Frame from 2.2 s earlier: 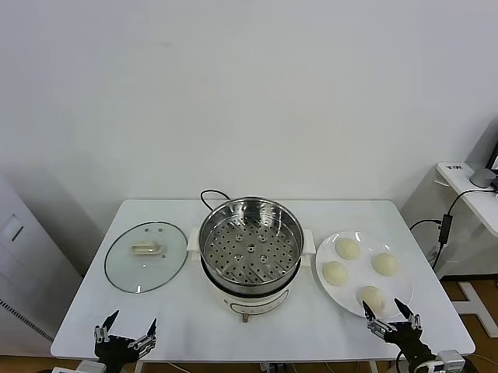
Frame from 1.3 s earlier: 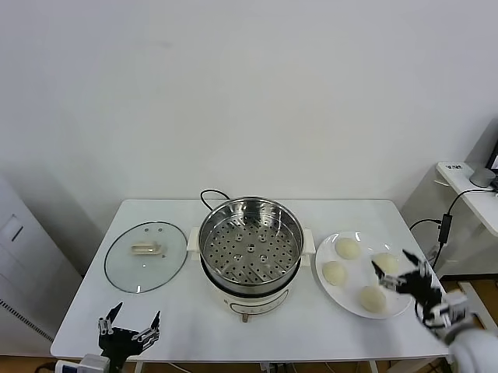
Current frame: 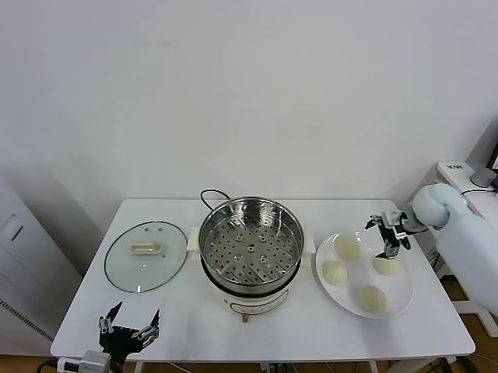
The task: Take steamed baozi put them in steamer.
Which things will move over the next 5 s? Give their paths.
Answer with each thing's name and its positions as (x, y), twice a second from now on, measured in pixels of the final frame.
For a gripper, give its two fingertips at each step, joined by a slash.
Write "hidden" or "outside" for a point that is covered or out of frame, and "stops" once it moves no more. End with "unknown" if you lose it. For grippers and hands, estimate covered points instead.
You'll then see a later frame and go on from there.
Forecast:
white round baozi: (348, 248) (348, 248) (348, 248) (349, 248) (349, 237) (328, 212) (279, 186) (245, 199) (244, 214) (246, 219) (247, 224)
robot's left gripper: (123, 305)/(158, 311) (123, 308)/(157, 313) (124, 308)/(158, 314) (124, 309)/(158, 314) (126, 307)/(161, 313) (125, 297)/(159, 303) (120, 294)/(156, 299) (119, 297)/(155, 301) (120, 299)/(156, 303) stops
robot's right gripper: (366, 231)/(374, 258) (352, 234)/(359, 260) (350, 236)/(356, 262) (348, 239)/(353, 260) (352, 233)/(355, 249) (327, 194)/(332, 210) (270, 182)/(281, 197) (239, 199)/(256, 207) (237, 216)/(256, 220) (240, 224)/(258, 228) (238, 219)/(266, 225)

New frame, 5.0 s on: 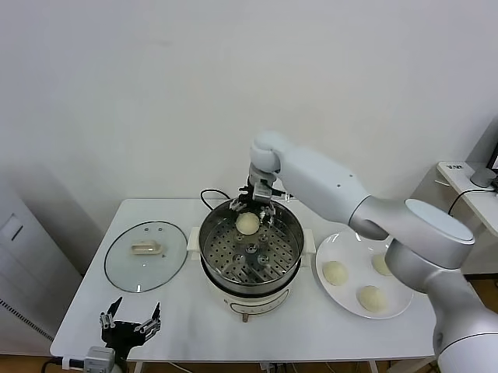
white round baozi: (335, 273) (335, 273) (335, 273) (335, 273) (335, 273) (335, 273) (335, 273) (334, 272) (337, 267) (338, 246) (326, 210)
robot's left gripper: (122, 301)/(158, 305) (126, 299)/(161, 303) (127, 299)/(162, 303) (126, 305)/(160, 309) (125, 309)/(160, 314) (126, 311)/(160, 315) (126, 312)/(161, 315) (127, 311)/(161, 315) (128, 312)/(162, 315) (133, 303)/(166, 308) (134, 295)/(167, 299)
robot's right gripper: (238, 219)/(266, 225) (276, 180)/(300, 201) (345, 198)/(355, 226) (347, 240)/(354, 269) (337, 257)/(344, 285) (335, 259)/(342, 286) (333, 260)/(339, 287) (333, 261)/(338, 288) (336, 263)/(339, 279) (350, 236)/(353, 252) (321, 205)/(323, 221)

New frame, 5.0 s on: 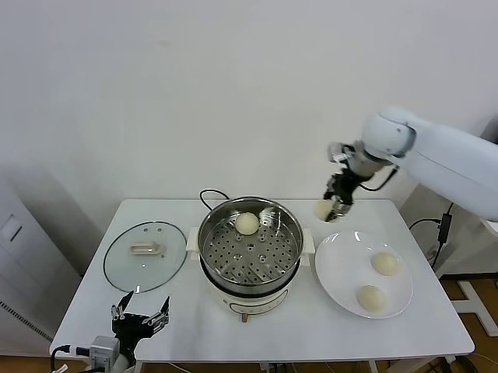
white round baozi: (326, 210) (272, 224) (226, 238) (219, 247) stops
robot's left gripper: (134, 295)/(167, 299) (136, 290)/(170, 294) (139, 287)/(173, 291) (139, 287)/(173, 291) (142, 287)/(176, 291) (139, 290)/(172, 294) (134, 297)/(168, 301) (133, 303)/(166, 307) (134, 305)/(167, 308) stops
robot's right gripper: (321, 205)/(323, 221) (258, 216)/(260, 231) (225, 237)/(226, 252) (221, 242)/(222, 260) (231, 230)/(234, 257) (312, 202)/(315, 230) (357, 233)/(369, 262) (361, 265)/(376, 293) (370, 279)/(386, 308) (366, 285)/(380, 313) (366, 285)/(378, 314)

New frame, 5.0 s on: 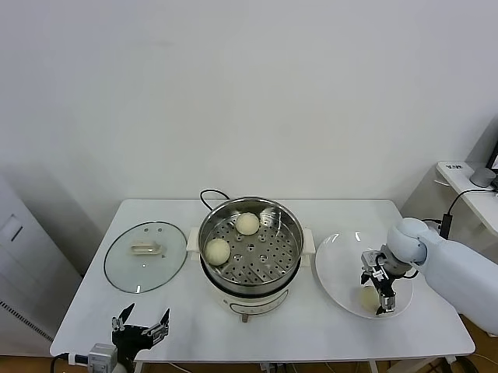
white round baozi: (372, 298) (374, 296) (370, 274) (337, 229) (282, 217) (255, 245) (253, 270) stops
robot's left gripper: (135, 307)/(168, 311) (135, 307)/(168, 311) (138, 304)/(171, 308) (137, 294)/(171, 299) (139, 289)/(173, 293) (140, 289)/(174, 293) (142, 288)/(176, 292) (143, 289)/(177, 293) (145, 289)/(178, 294) (143, 290)/(176, 293) (139, 299)/(172, 301)
robot's right gripper: (366, 285)/(378, 314) (370, 290)/(377, 310) (373, 273)/(379, 289) (336, 208)/(341, 224) (273, 216)/(283, 229) (246, 249)/(263, 254) (245, 274)/(263, 274) (240, 274)/(271, 273) (266, 215)/(295, 232) (353, 194)/(366, 221) (375, 221)/(386, 247)

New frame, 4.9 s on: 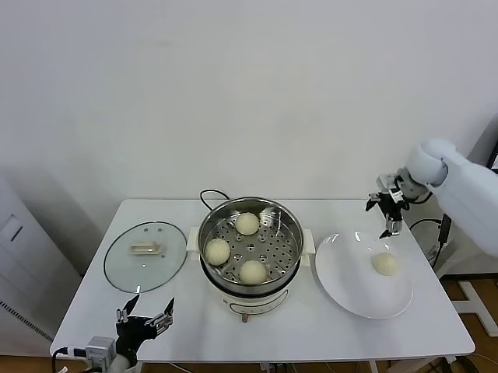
white round baozi: (386, 264) (386, 264) (386, 264) (386, 264) (386, 264) (385, 260) (386, 246) (341, 237) (296, 229) (278, 230) (278, 235)
robot's left gripper: (140, 298)/(173, 300) (139, 302)/(171, 304) (138, 304)/(171, 306) (138, 305)/(170, 307) (138, 306)/(171, 308) (140, 306)/(172, 308) (141, 301)/(173, 303) (139, 293)/(172, 296) (139, 288)/(173, 292) stops
robot's right gripper: (372, 215)/(383, 241) (378, 236)/(387, 262) (382, 249)/(391, 274) (383, 252)/(391, 277) (380, 253)/(388, 278) (384, 257)/(389, 272) (385, 240)/(388, 253) (343, 206)/(345, 222) (290, 216)/(291, 232) (282, 229)/(282, 245) (281, 234)/(281, 251)

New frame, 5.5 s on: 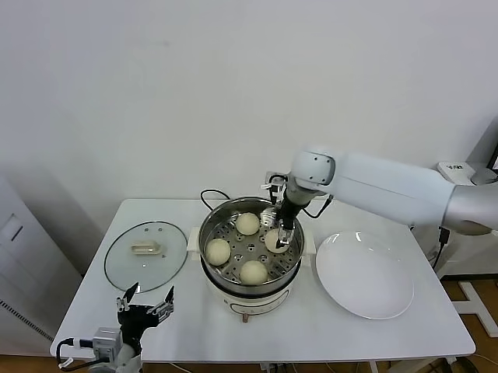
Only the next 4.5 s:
robot's left gripper: (139, 287)/(172, 289) (120, 277)/(155, 273) (118, 262)/(153, 261) (97, 251)/(133, 254) (105, 236)/(126, 254) (131, 233)/(139, 253) (139, 231)/(144, 251) (137, 227)/(142, 246) (136, 221)/(141, 240) (138, 220)/(142, 239)
robot's right gripper: (282, 223)/(281, 249) (282, 178)/(275, 204) (305, 154)/(285, 172) (343, 197)/(319, 201) (362, 234)/(339, 233) (366, 245)/(343, 242) (367, 248)/(344, 244) (368, 252)/(345, 248) (369, 256)/(345, 252) (368, 258)/(345, 254)

